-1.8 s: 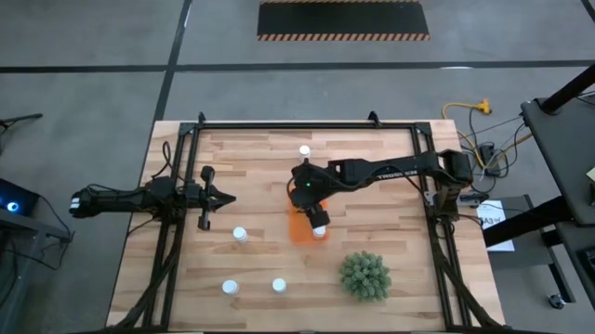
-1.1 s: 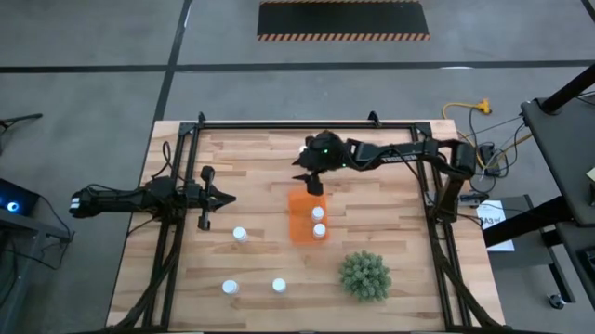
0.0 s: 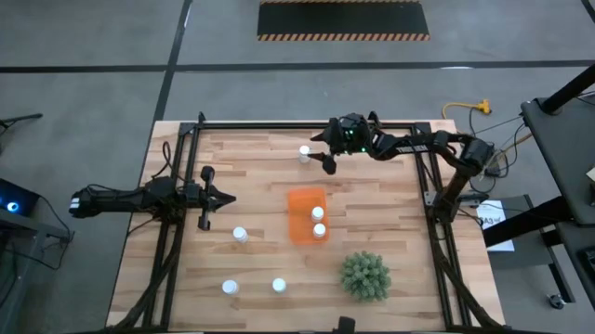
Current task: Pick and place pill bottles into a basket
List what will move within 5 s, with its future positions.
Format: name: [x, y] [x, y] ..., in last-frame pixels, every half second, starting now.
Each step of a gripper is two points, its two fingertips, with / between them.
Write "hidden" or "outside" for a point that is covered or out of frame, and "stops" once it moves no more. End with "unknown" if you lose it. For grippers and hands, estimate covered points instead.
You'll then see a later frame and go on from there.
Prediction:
white pill bottle: [305, 153] [305, 153] [305, 153] [305, 153] [305, 152] [305, 150] [308, 151] [315, 161] [316, 178] [317, 193] [316, 197]
robot's right gripper: [307, 154]/[310, 140] [301, 158]/[305, 142] [299, 159]/[302, 144] [300, 157]/[304, 143] [301, 156]/[304, 144] [301, 153]/[303, 146] [304, 152]/[305, 145] [314, 166]/[314, 158] [315, 186]/[315, 178] [316, 195]/[314, 187] [314, 200]/[313, 192]

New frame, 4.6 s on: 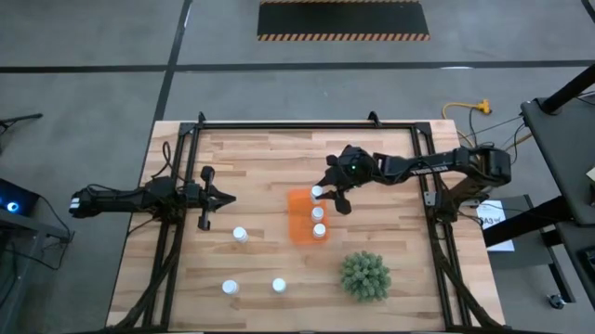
robot's right gripper: [315, 196]/[314, 188] [314, 200]/[313, 193] [314, 202]/[313, 195] [314, 204]/[313, 193] [310, 200]/[309, 189] [306, 198]/[306, 187] [310, 191]/[310, 180] [347, 193]/[346, 181] [359, 195]/[358, 182] [377, 194]/[375, 180] [386, 190]/[384, 177]

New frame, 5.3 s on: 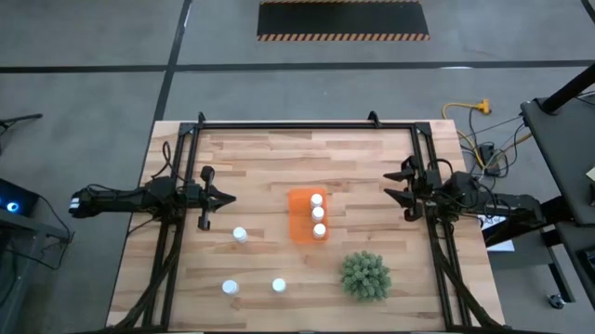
robot's left gripper: [235, 199]/[235, 199] [235, 199]/[235, 199] [235, 199]/[235, 199] [235, 198]/[235, 198] [228, 190]/[228, 190] [211, 161]/[211, 161] [217, 161]/[217, 161] [233, 211]/[233, 211] [237, 224]/[237, 224] [264, 207]/[264, 207] [259, 190]/[259, 190]

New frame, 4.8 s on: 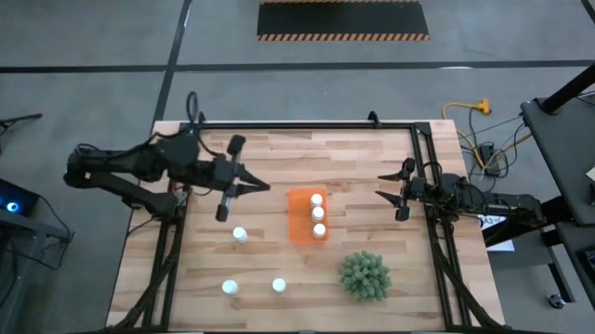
robot's left gripper: [264, 182]/[264, 182] [253, 206]/[253, 206] [251, 216]/[251, 216] [245, 223]/[245, 223] [237, 220]/[237, 220] [236, 221]/[237, 229] [235, 217]/[239, 235] [239, 223]/[242, 242] [241, 224]/[244, 243] [242, 224]/[245, 242] [243, 229]/[245, 241]

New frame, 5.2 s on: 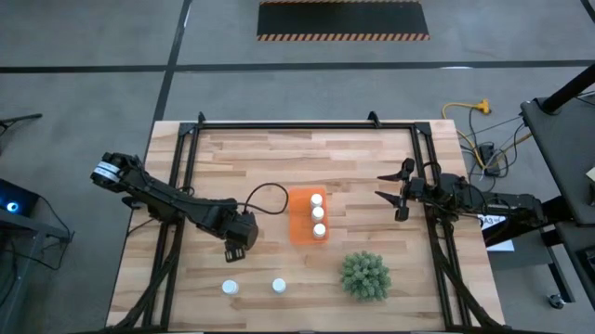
robot's left gripper: [243, 231]/[244, 239] [248, 227]/[250, 235] [258, 209]/[260, 217] [278, 199]/[279, 207] [295, 188]/[296, 197] [302, 191]/[303, 199] [303, 193]/[303, 201] [303, 190]/[304, 198] [298, 190]/[299, 201] [299, 185]/[300, 197] [300, 197]/[301, 210]

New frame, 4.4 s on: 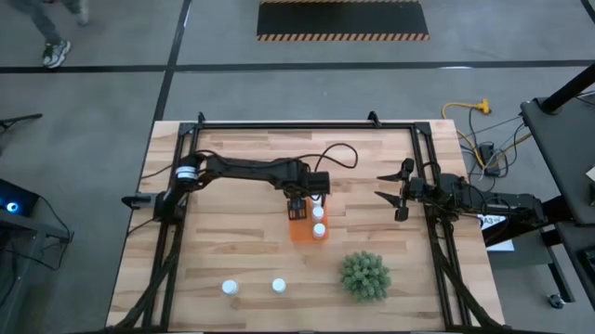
robot's left gripper: [299, 186]/[300, 198] [299, 191]/[301, 203] [298, 225]/[297, 238] [288, 253]/[285, 267] [278, 273]/[274, 287] [267, 289]/[263, 303] [249, 281]/[247, 295] [238, 278]/[237, 292] [235, 277]/[235, 291] [236, 274]/[236, 296] [238, 279]/[238, 302]

